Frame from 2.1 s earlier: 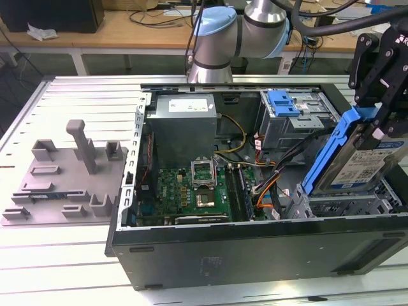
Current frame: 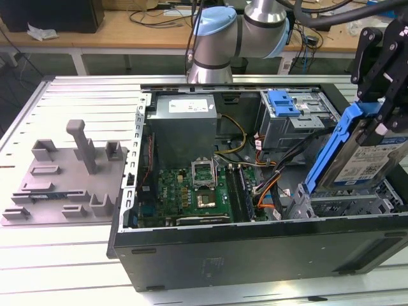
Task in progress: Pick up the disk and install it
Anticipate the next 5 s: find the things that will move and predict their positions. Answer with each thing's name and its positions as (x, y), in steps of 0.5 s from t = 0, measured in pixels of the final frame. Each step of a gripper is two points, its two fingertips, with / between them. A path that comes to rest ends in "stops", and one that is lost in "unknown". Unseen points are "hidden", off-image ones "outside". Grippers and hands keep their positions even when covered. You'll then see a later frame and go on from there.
hard disk in blue caddy: (363, 148) (367, 141) (368, 138) (368, 138) (367, 139) (365, 139) (364, 140) (364, 141) (363, 143) stops
gripper: (355, 124)/(366, 140) (361, 115)/(373, 131) (361, 114)/(373, 130) (361, 114)/(373, 130) (361, 115)/(372, 131) (358, 115)/(369, 131) (357, 115)/(368, 131) (355, 117)/(366, 132) (356, 118)/(367, 133) (355, 120)/(365, 136) (354, 122)/(364, 137)

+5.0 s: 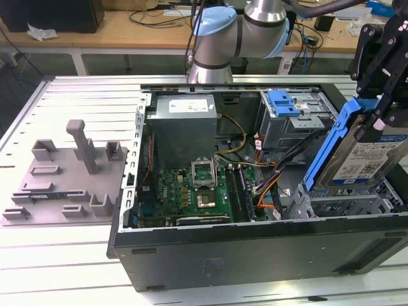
hard disk in blue caddy: (362, 145) (362, 146) (362, 147) (361, 149) (360, 152) (359, 154) (358, 156) (356, 160) (353, 164) (351, 169) (349, 173)
gripper: (354, 122)/(364, 137) (353, 122)/(364, 138) (354, 123)/(364, 139) (353, 126)/(363, 141) (351, 129)/(361, 145) (349, 132)/(359, 148) (348, 136)/(357, 151) (347, 139)/(356, 155) (344, 145)/(353, 161) (341, 150)/(350, 166) (339, 155)/(348, 170)

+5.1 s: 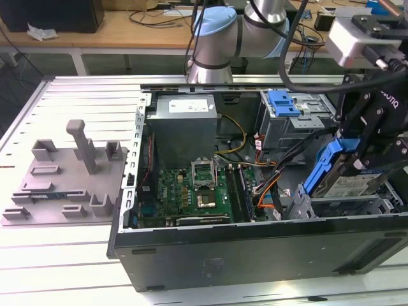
hard disk in blue caddy: (349, 174) (346, 178) (344, 181) (330, 204) (328, 209) stops
gripper: (338, 156)/(347, 172) (336, 161)/(344, 177) (334, 161)/(345, 181) (333, 157)/(347, 184) (333, 157)/(347, 184) (333, 157)/(347, 184) (333, 157)/(347, 184) (333, 157)/(347, 184) (327, 148)/(341, 172) (326, 147)/(341, 169) (327, 148)/(344, 166)

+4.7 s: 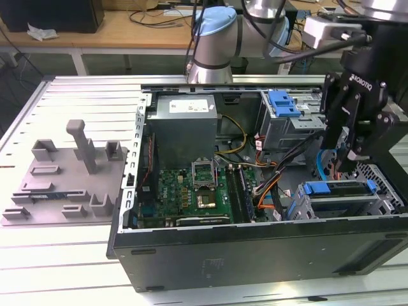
gripper: (327, 149)/(343, 169) (326, 146)/(343, 163) (327, 147)/(337, 159) (328, 146)/(338, 157) (347, 145)/(359, 157) (363, 145)/(376, 156) (368, 143)/(381, 154) (360, 135)/(371, 144) (357, 136)/(366, 145) (354, 136)/(362, 145) (348, 132)/(355, 140)

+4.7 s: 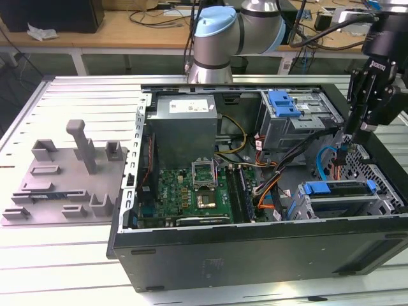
gripper: (352, 135)/(359, 143) (348, 132)/(355, 139) (349, 133)/(356, 140) (347, 136)/(352, 144) (347, 138)/(352, 145) (348, 140)/(354, 148) stops

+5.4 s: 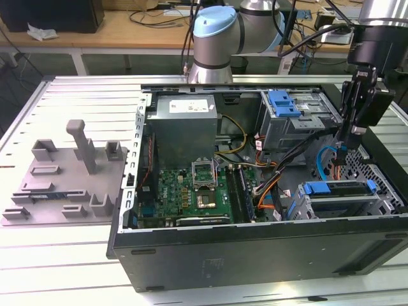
black power connector with orange wires: (340, 157) (340, 157) (340, 156) (342, 155) (344, 155) (345, 156) (347, 157) (348, 158) (350, 159) stops
gripper: (345, 141)/(351, 147) (344, 141)/(351, 147) (347, 144)/(348, 145) (347, 144)/(348, 145) (349, 147)/(351, 149) (351, 148)/(353, 149) (350, 149)/(352, 151) (351, 154)/(353, 155) (354, 158)/(356, 160) (355, 161)/(357, 163) (355, 161)/(357, 164)

